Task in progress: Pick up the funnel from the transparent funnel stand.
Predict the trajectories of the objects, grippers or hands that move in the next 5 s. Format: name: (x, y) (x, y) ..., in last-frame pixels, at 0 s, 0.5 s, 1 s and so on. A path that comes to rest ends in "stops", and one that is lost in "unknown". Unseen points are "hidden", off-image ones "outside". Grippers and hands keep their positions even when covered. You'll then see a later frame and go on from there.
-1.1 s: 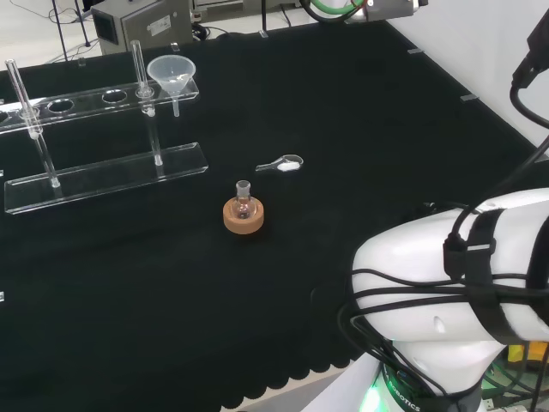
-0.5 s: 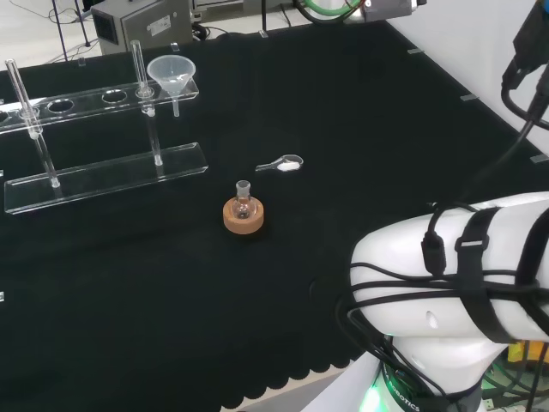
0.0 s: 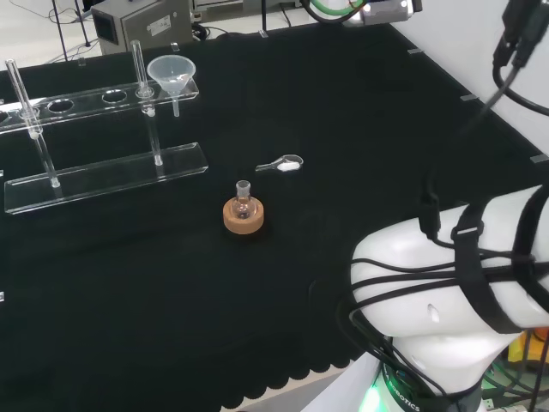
robot's hand: outside outside (256, 2) (223, 29) (196, 36) (177, 49) (170, 59) (166, 67) (166, 69) (167, 71) (167, 73)

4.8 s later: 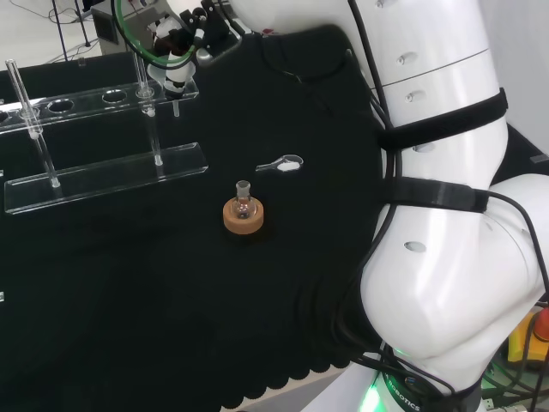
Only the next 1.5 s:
translucent plastic funnel: (172, 81) (171, 72) (170, 63) (169, 54)
robot's hand: (167, 73) (166, 74) (179, 75) (170, 53)

